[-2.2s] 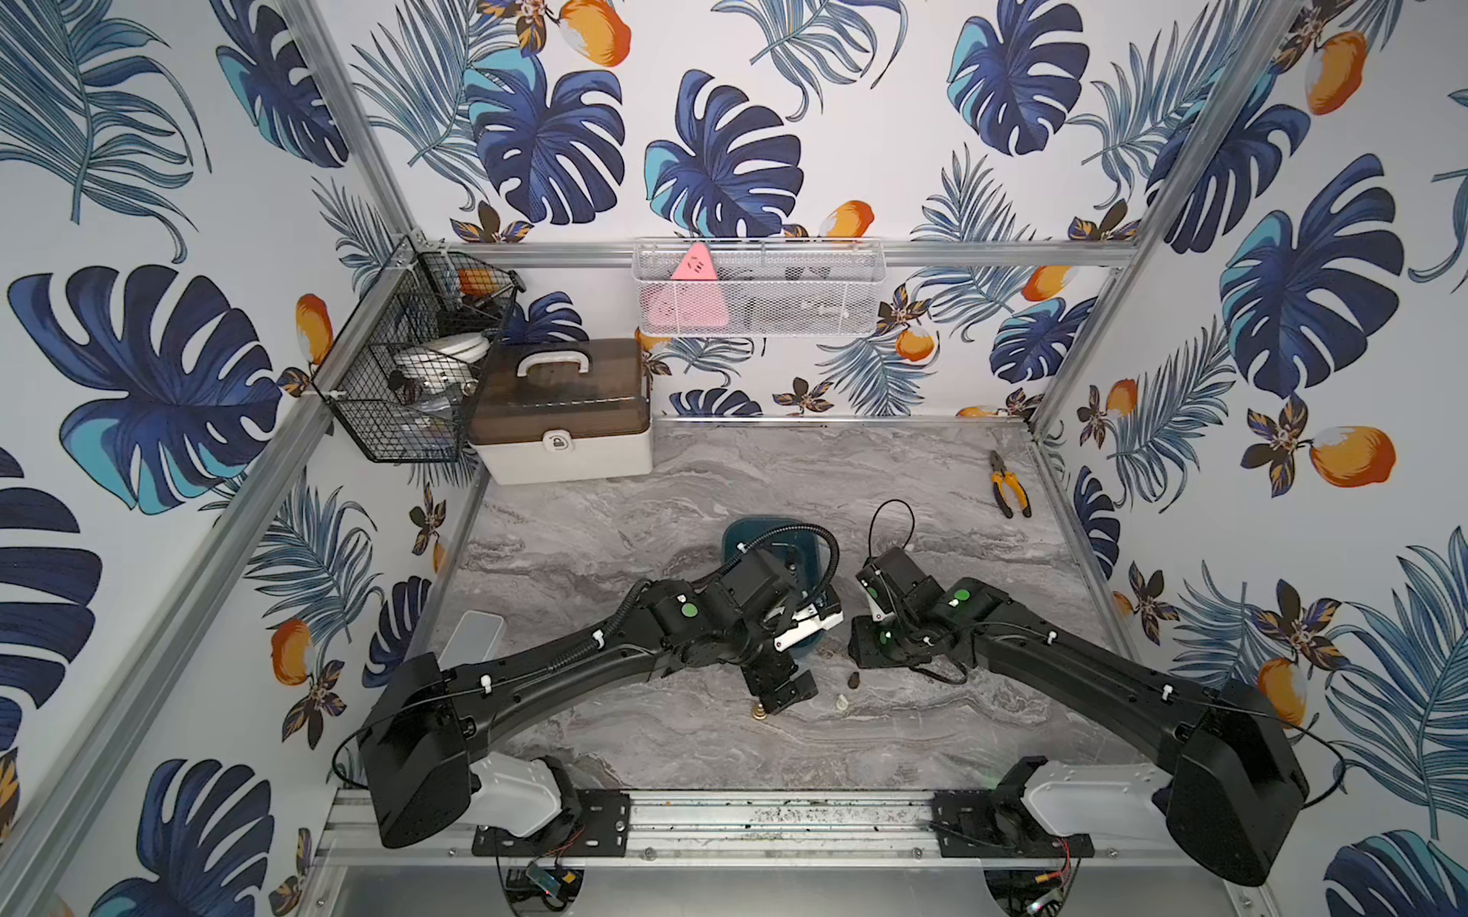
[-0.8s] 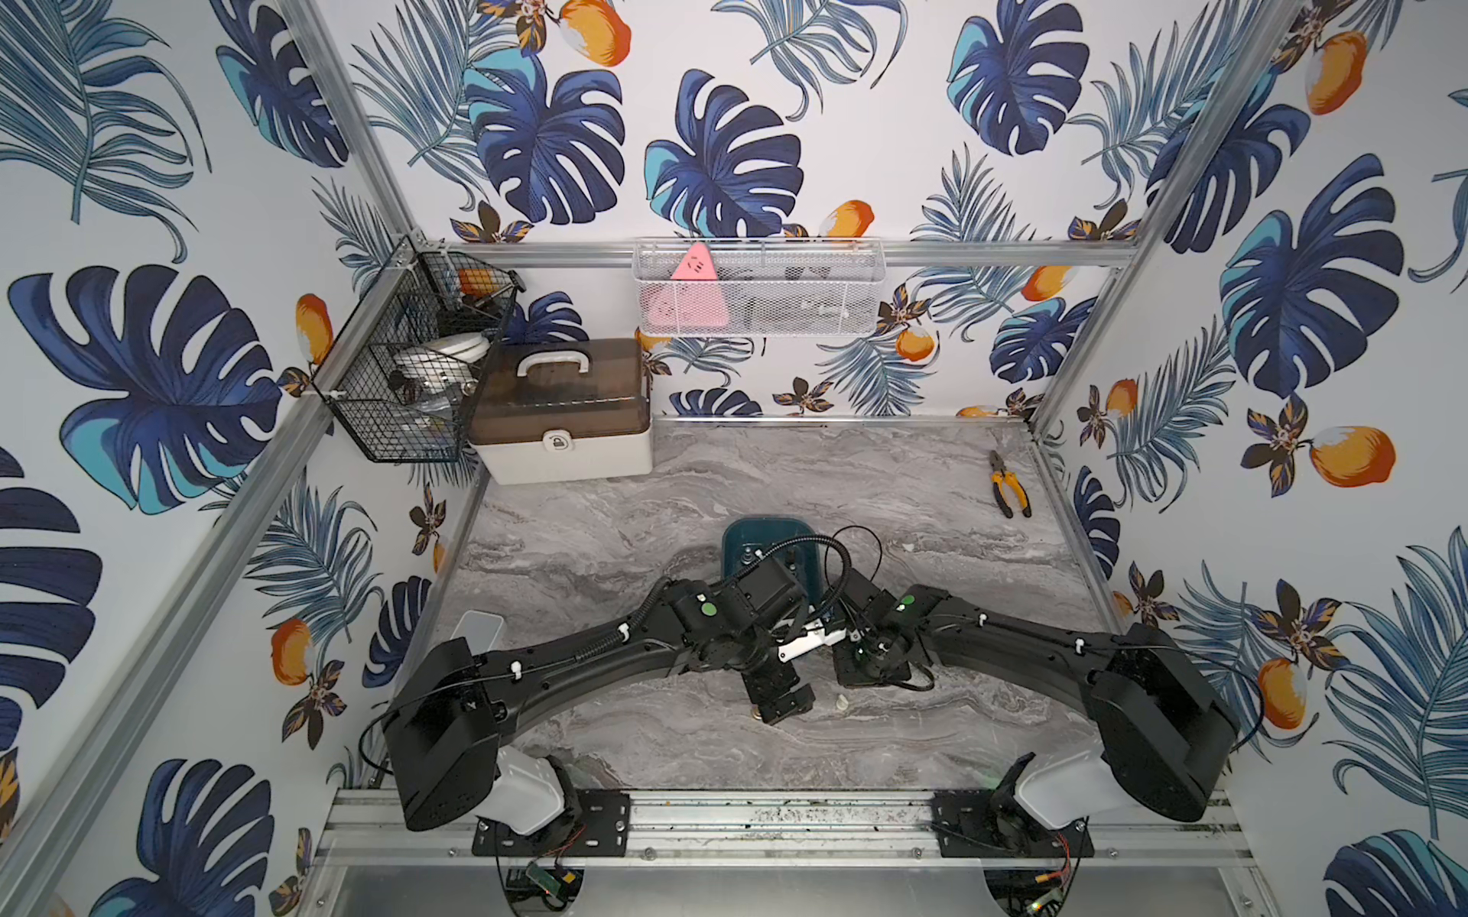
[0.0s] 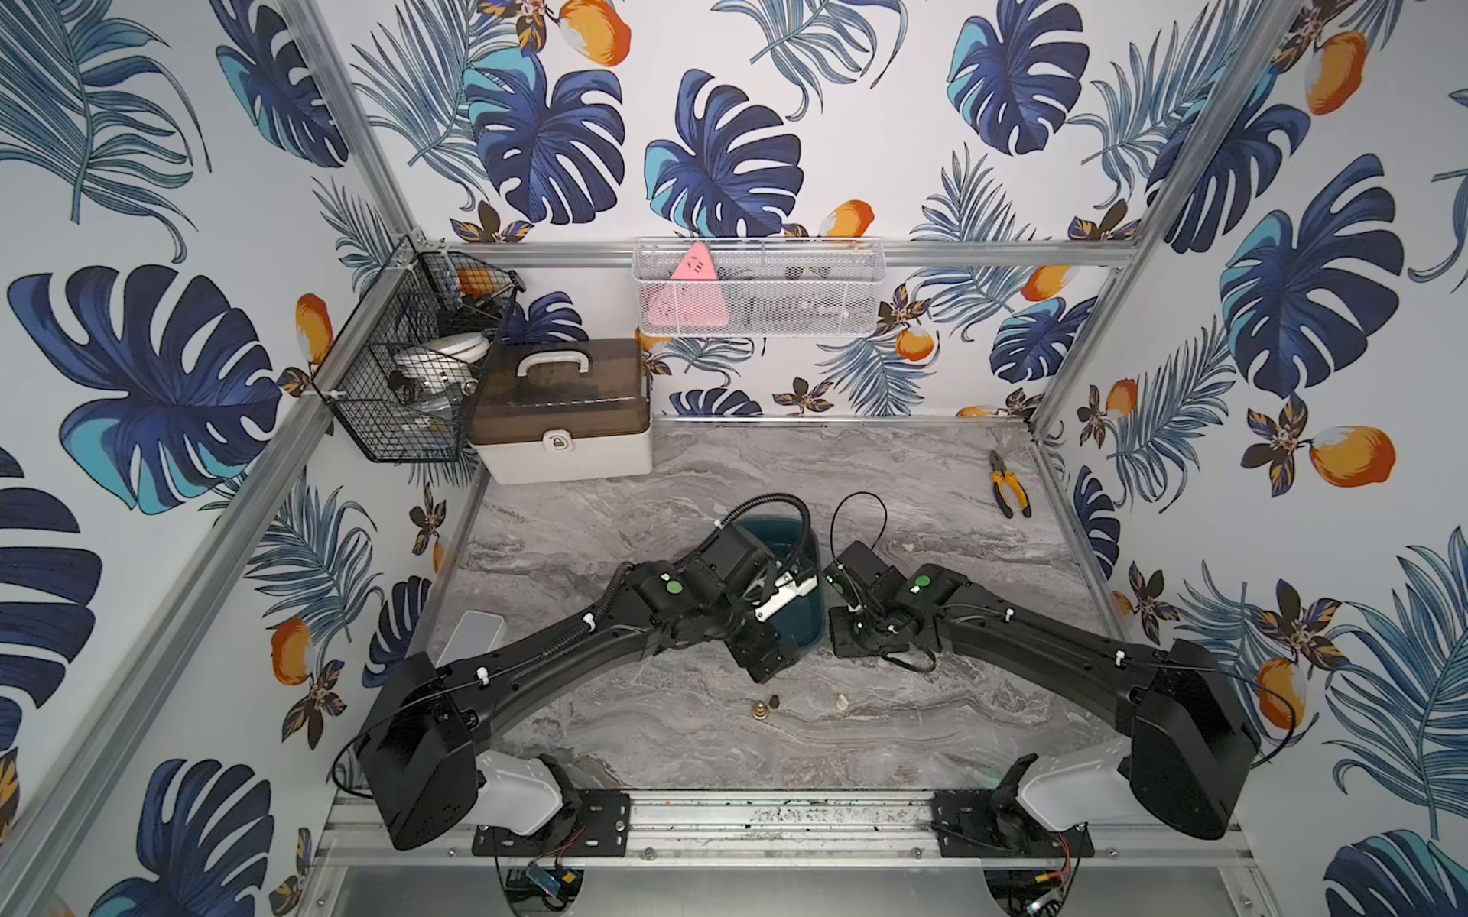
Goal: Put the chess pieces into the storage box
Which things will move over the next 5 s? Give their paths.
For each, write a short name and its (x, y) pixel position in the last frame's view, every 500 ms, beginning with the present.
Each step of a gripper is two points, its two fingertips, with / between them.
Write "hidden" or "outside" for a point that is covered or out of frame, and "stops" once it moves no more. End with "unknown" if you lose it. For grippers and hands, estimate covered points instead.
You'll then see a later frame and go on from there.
robot's left gripper: (761, 609)/(796, 660) (715, 562)/(762, 594) (706, 558)/(754, 589) (706, 558)/(753, 589) (706, 560)/(753, 590) (706, 560)/(753, 590) (706, 560)/(753, 590) (706, 560)/(753, 591) (707, 560)/(754, 590) (710, 559)/(755, 580) (724, 610)/(763, 632)
robot's right gripper: (842, 640)/(850, 639) (796, 581)/(803, 579) (780, 582)/(787, 581) (786, 583)/(793, 582) (787, 587)/(794, 586) (787, 586)/(794, 584) (787, 588)/(794, 586) (782, 592)/(795, 588) (773, 573)/(798, 566) (797, 566)/(826, 561) (798, 633)/(825, 619)

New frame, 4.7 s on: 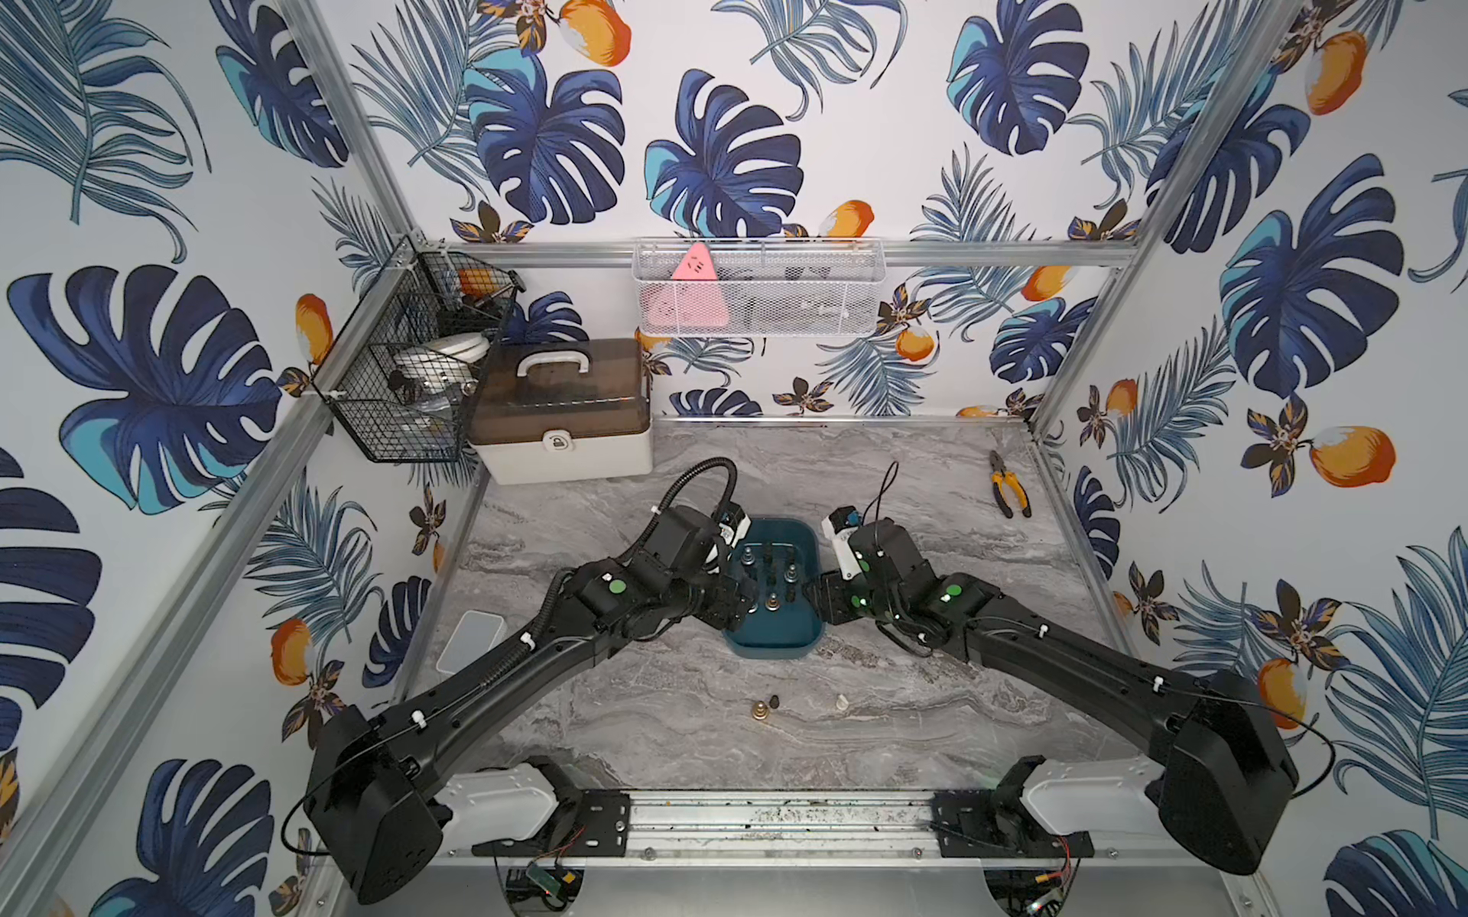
robot's left gripper: (715, 574)/(758, 596) (724, 643)/(760, 664) (741, 689)/(770, 712) (748, 698)/(768, 715) (753, 693)/(773, 709) (757, 700)/(771, 712) (757, 704)/(766, 712) (755, 702)/(762, 707) (759, 646)/(767, 651) (749, 604)/(757, 607) (751, 616)/(759, 619)
robot's right gripper: (802, 589)/(832, 581) (800, 653)/(824, 632) (798, 651)/(823, 620) (801, 646)/(829, 615) (801, 644)/(831, 614) (802, 643)/(833, 613) (801, 645)/(833, 615) (797, 645)/(830, 614) (814, 633)/(851, 604) stops

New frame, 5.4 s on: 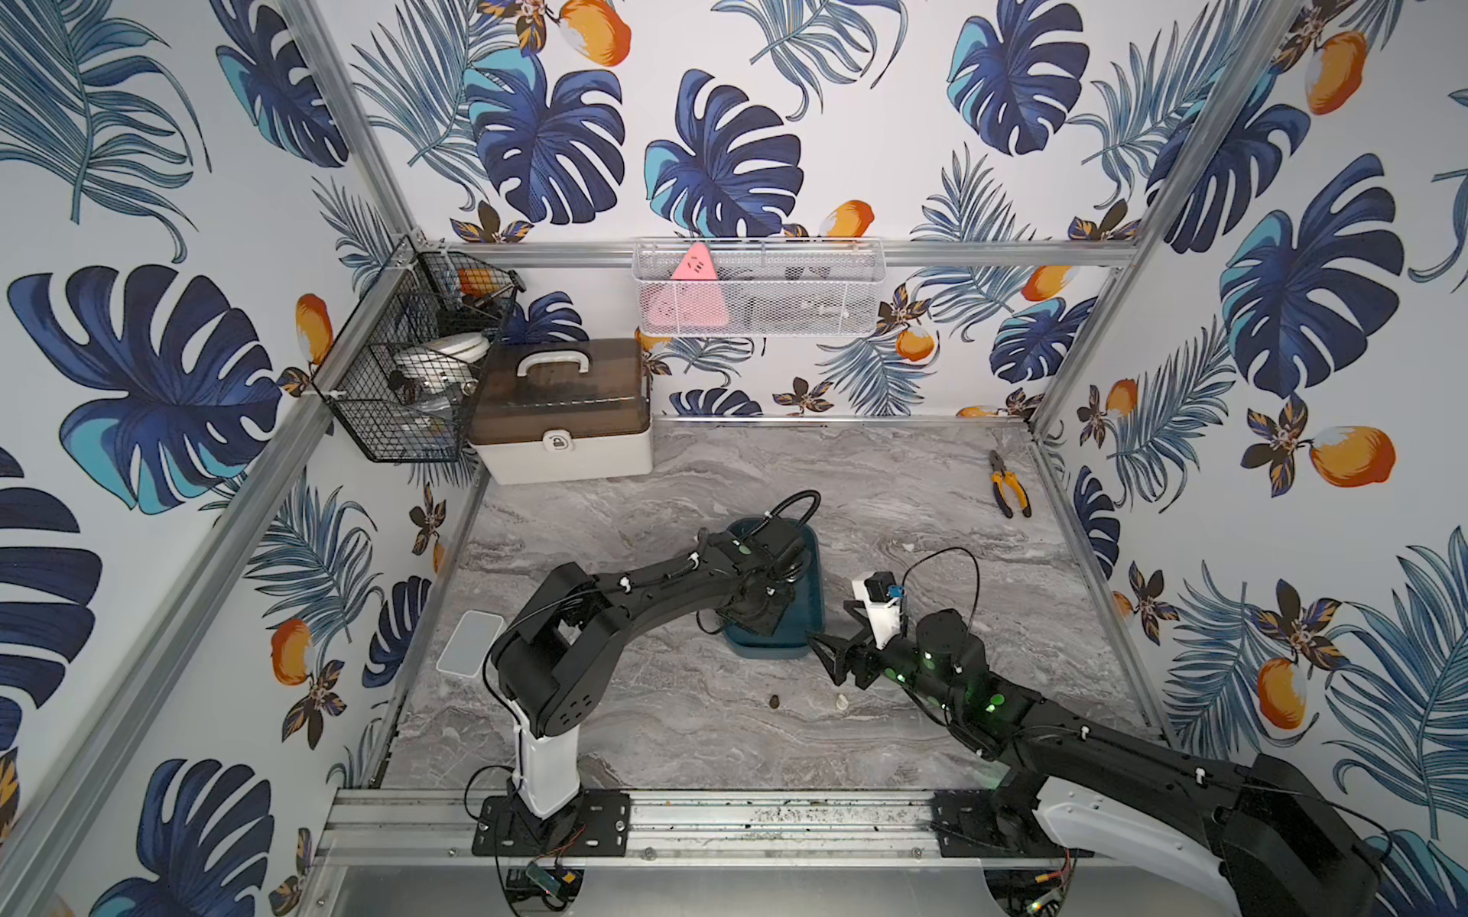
robot's left gripper: (751, 617)/(759, 621) (748, 615)/(755, 620) (747, 614)/(758, 620) (746, 601)/(767, 612) (732, 574)/(760, 587) (717, 617)/(751, 644) (727, 638)/(762, 680) (737, 644)/(770, 694) stops
robot's right gripper: (806, 635)/(843, 606) (804, 636)/(842, 606) (804, 636)/(841, 606) (803, 635)/(841, 605) (803, 605)/(843, 590) (826, 664)/(854, 657) (829, 700)/(853, 692) (832, 699)/(850, 693) stops

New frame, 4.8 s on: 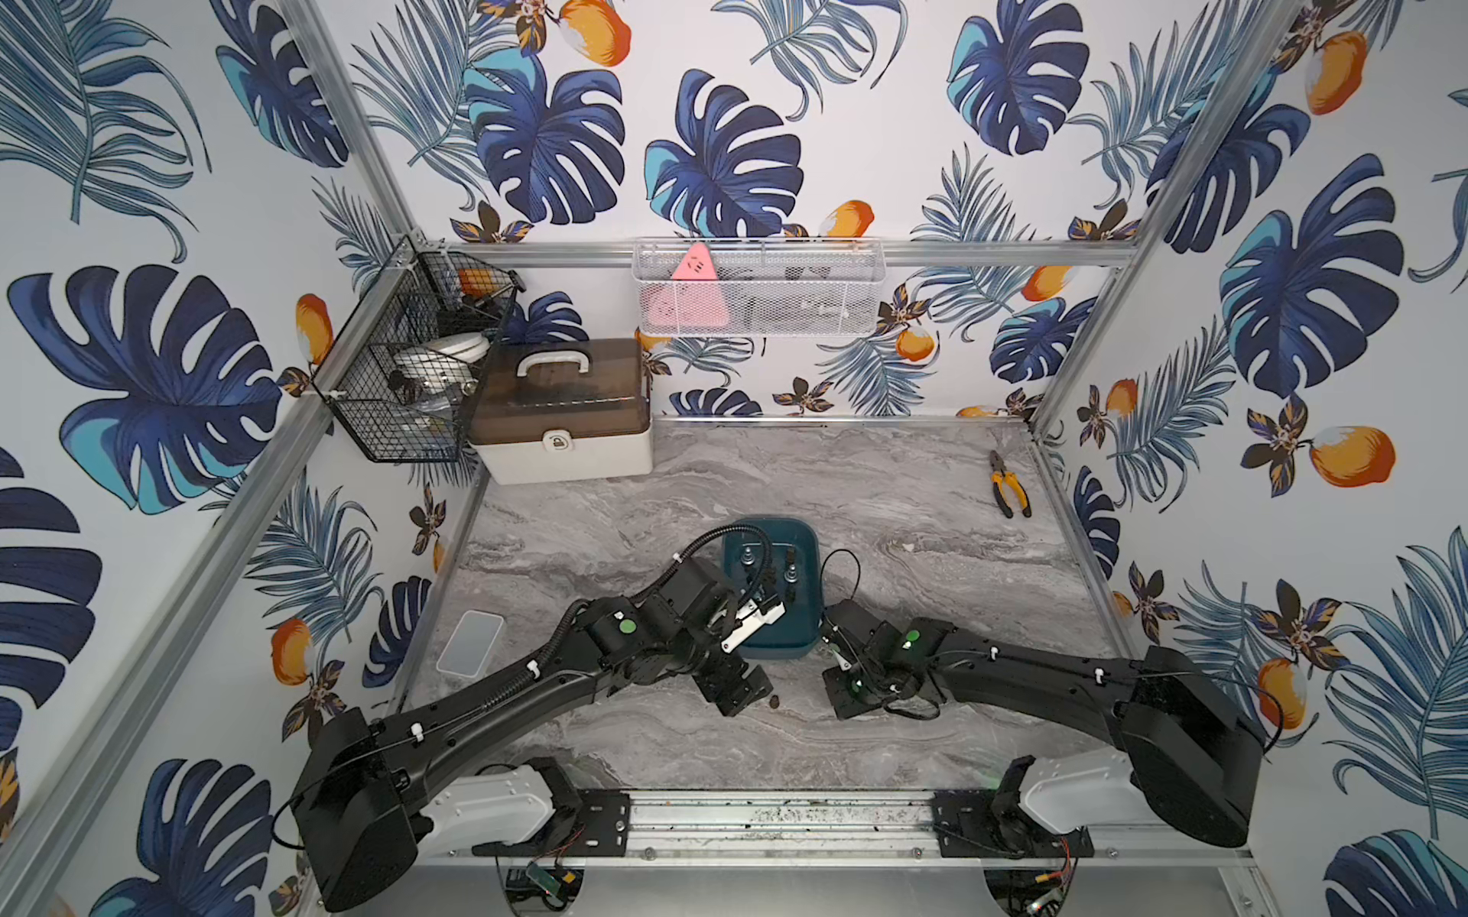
robot's left gripper: (736, 643)/(770, 692) (722, 622)/(760, 670) (690, 584)/(737, 618) (686, 580)/(734, 613) (684, 580)/(733, 613) (683, 583)/(732, 616) (683, 583)/(731, 616) (682, 582)/(731, 616) (682, 582)/(731, 616) (682, 592)/(728, 627) (706, 626)/(746, 670)
robot's right gripper: (836, 698)/(841, 696) (829, 670)/(834, 668) (798, 622)/(802, 620) (772, 612)/(776, 610) (774, 621)/(778, 619) (772, 615)/(776, 613) (769, 614)/(774, 612) (767, 615)/(774, 611) (760, 604)/(777, 596) (783, 645)/(800, 636) (770, 695)/(786, 683)

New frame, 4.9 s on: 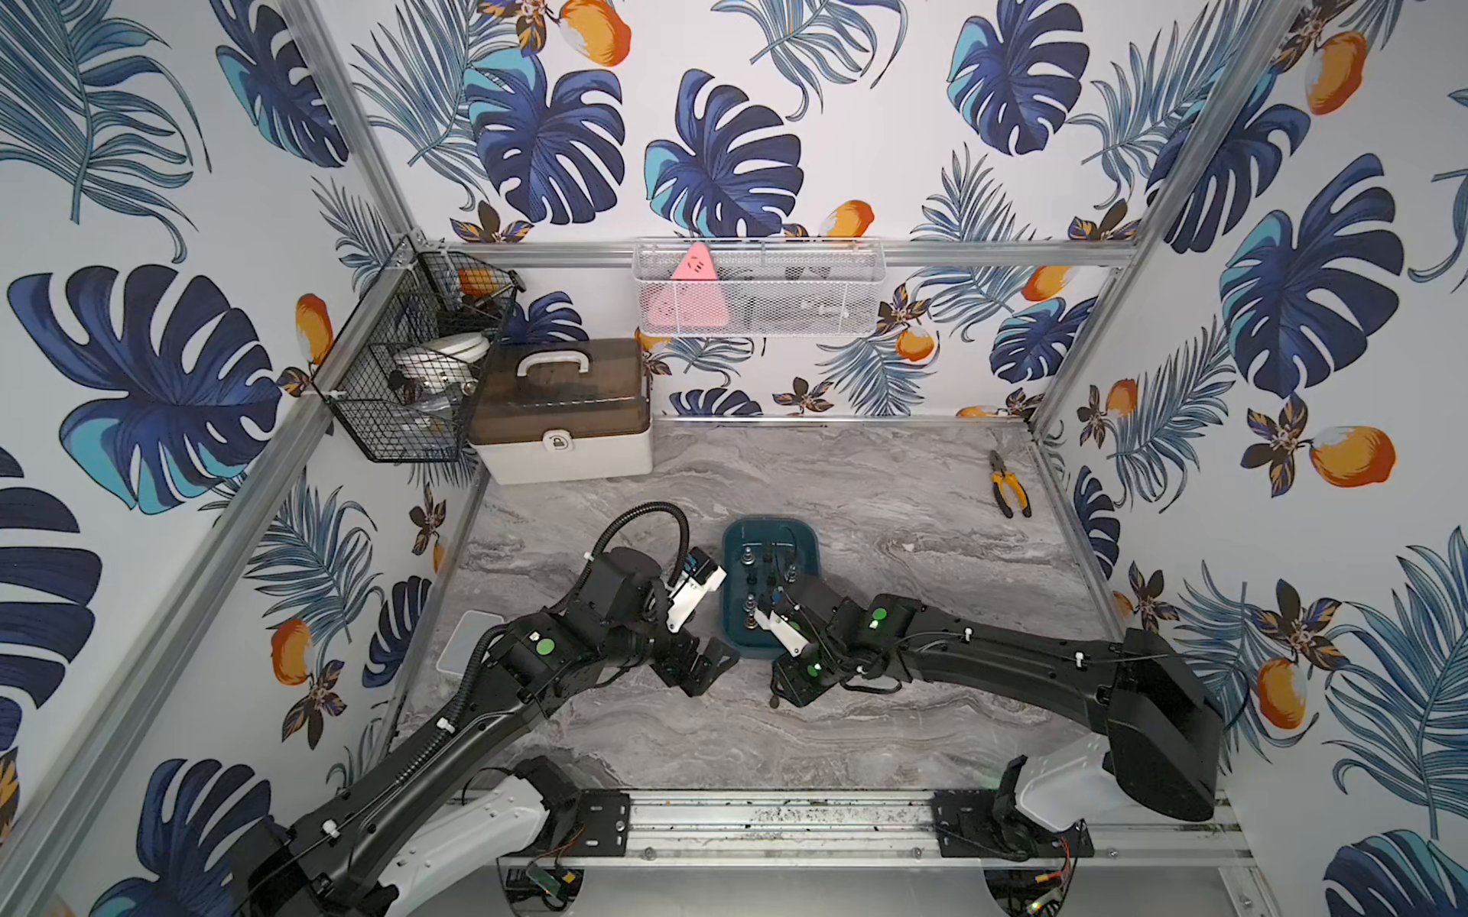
robot's right gripper: (772, 691)/(789, 680) (771, 700)/(786, 688) (767, 701)/(779, 691) (767, 699)/(776, 692) (768, 700)/(775, 694) (769, 698)/(775, 693) (758, 654)/(763, 651) (782, 602)/(788, 600) stops

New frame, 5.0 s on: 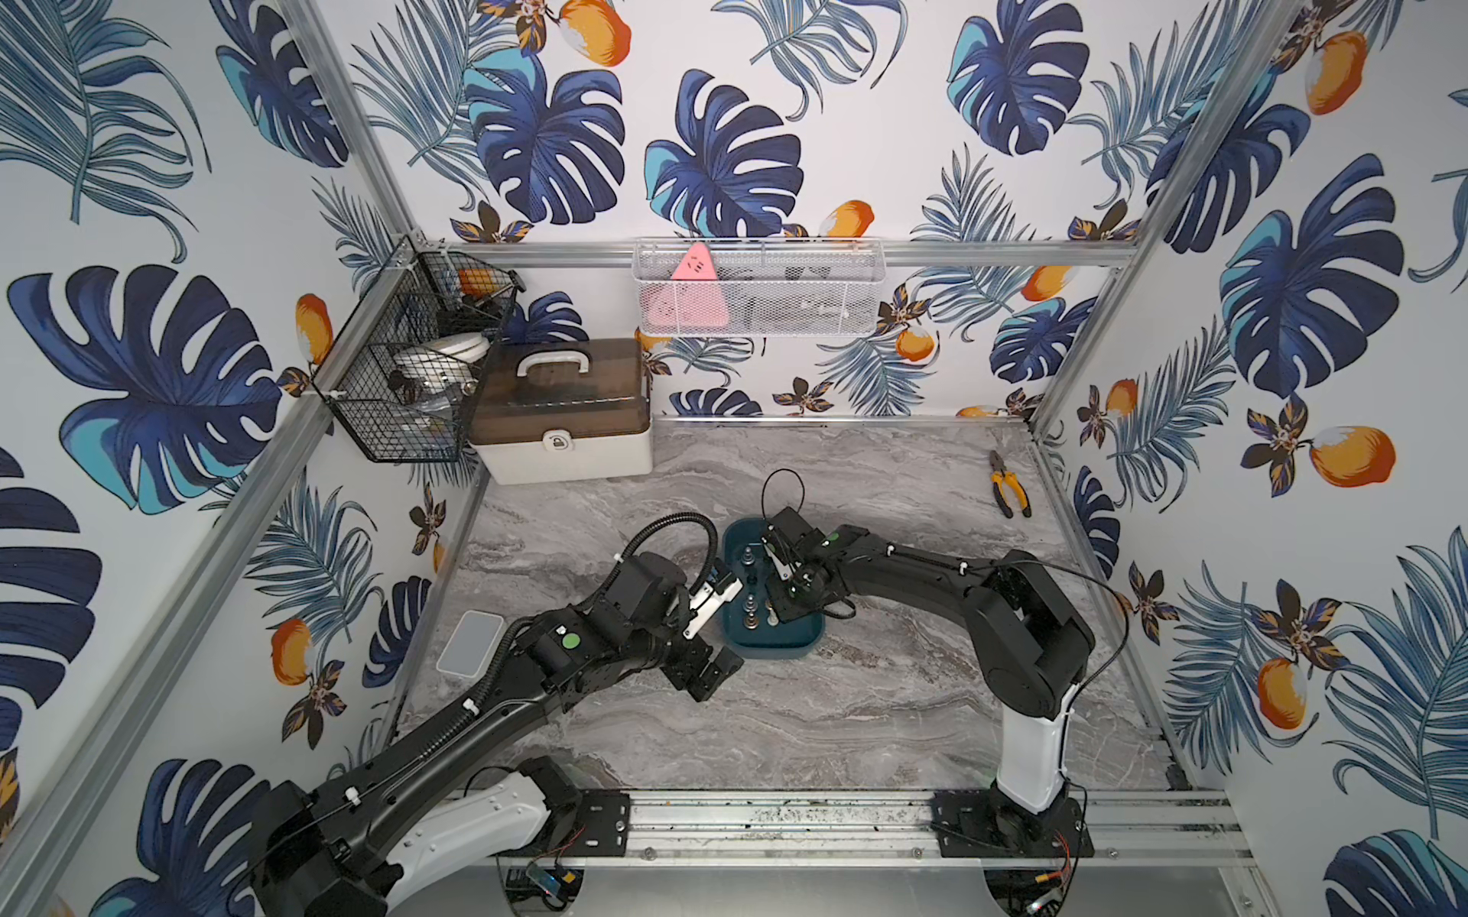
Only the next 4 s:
robot's left gripper: (700, 618)/(741, 665) (700, 618)/(741, 665) (700, 618)/(741, 665) (687, 572)/(739, 611) (588, 558)/(651, 559) (553, 574)/(611, 567) (571, 577)/(628, 576) (570, 550)/(626, 547) (570, 552)/(626, 549)
robot's right gripper: (785, 607)/(791, 605) (784, 607)/(792, 603) (779, 604)/(793, 599) (784, 573)/(804, 567) (865, 540)/(915, 544) (913, 559)/(971, 561) (916, 563)/(974, 565) (926, 546)/(984, 554) (925, 545)/(982, 553)

